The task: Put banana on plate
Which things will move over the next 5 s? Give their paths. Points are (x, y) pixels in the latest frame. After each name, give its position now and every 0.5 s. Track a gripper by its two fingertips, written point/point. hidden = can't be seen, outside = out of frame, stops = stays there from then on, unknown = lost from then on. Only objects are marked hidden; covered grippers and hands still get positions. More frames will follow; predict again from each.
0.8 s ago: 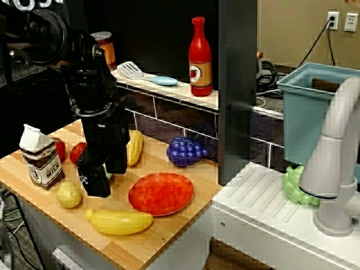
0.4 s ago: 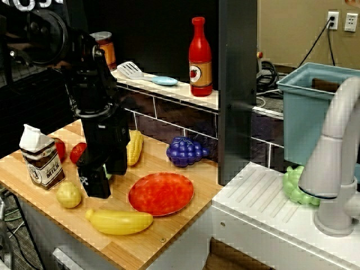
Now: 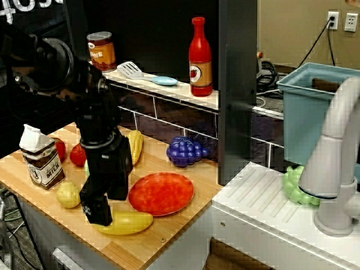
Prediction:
yellow banana: (119, 222) (119, 222) (121, 219) (118, 212) (126, 205) (138, 197) (149, 189) (160, 185) (165, 169) (156, 176) (154, 189)
red plate: (161, 194) (161, 194) (162, 189) stops
black robot gripper: (101, 223)/(118, 198) (96, 231)/(111, 206) (97, 234)/(107, 212) (95, 230)/(102, 210) (102, 223)/(110, 202) (113, 214)/(120, 195) (124, 206)/(131, 187) (135, 199)/(142, 180) (141, 181)/(148, 163) (139, 176)/(148, 160) (136, 179)/(146, 163)

